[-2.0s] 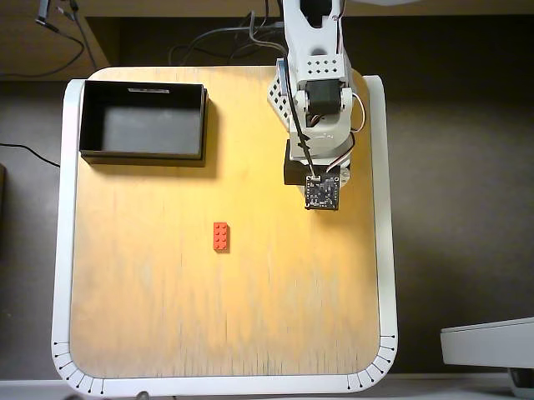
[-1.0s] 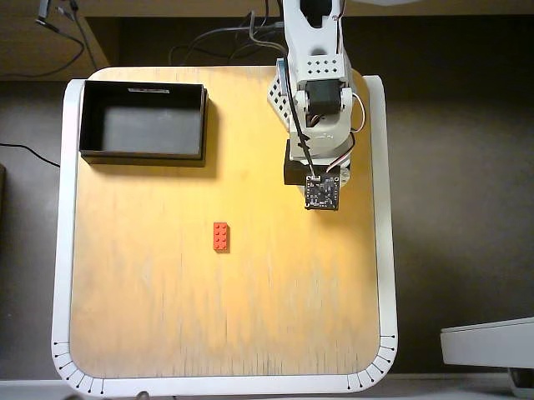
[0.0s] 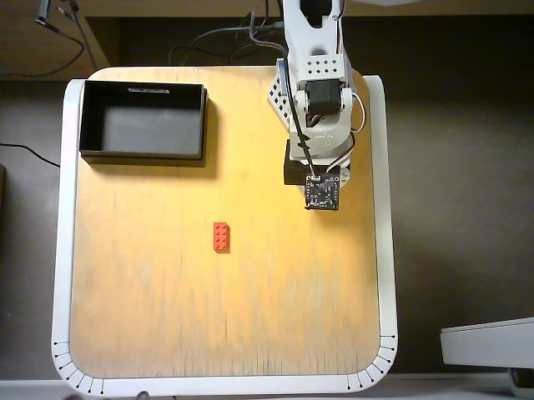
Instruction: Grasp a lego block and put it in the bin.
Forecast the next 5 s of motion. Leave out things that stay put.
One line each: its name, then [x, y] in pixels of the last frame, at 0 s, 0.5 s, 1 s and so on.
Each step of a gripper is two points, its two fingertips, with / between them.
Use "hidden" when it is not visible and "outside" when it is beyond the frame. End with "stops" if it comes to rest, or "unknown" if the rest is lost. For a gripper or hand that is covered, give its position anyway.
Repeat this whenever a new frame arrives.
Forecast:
gripper: [362, 278]/[362, 278] [362, 278]/[362, 278] [368, 277]/[368, 277] [351, 303]/[351, 303] [243, 327]/[244, 327] [138, 323]/[142, 321] [143, 335]/[161, 330] [142, 348]/[159, 341] [141, 346]/[158, 338] [141, 346]/[158, 338] [138, 350]/[155, 342]

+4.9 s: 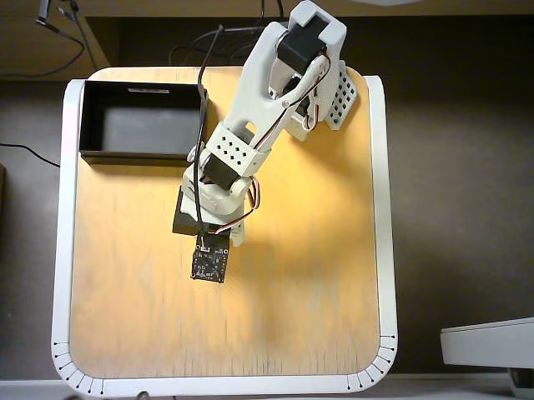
red lego block: hidden hidden hidden hidden hidden hidden hidden hidden [175, 228] [166, 162] [155, 136]
gripper: [138, 350]/[155, 342] [137, 350]/[153, 341] [138, 350]/[154, 340] [152, 348]/[168, 339] [152, 348]/[168, 338] [143, 337]/[154, 332] [144, 334]/[149, 332] [137, 334]/[142, 332] [108, 293]/[110, 292] [48, 215]/[52, 215] [10, 134]/[16, 136]

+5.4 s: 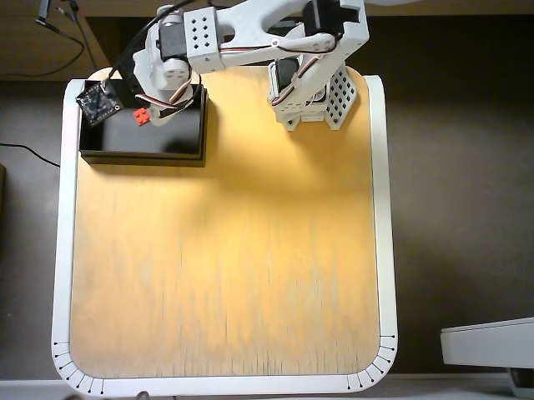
red lego block: [146, 115] [139, 120] [139, 124] hidden hidden hidden [144, 118] stops
gripper: outside/[2, 126] outside outside/[2, 137] outside/[7, 141] outside/[11, 174] [105, 219]/[103, 220] [279, 194]/[278, 195] [367, 260]/[367, 261] [370, 268]/[369, 268] [367, 274]/[367, 274] [364, 278]/[363, 278]

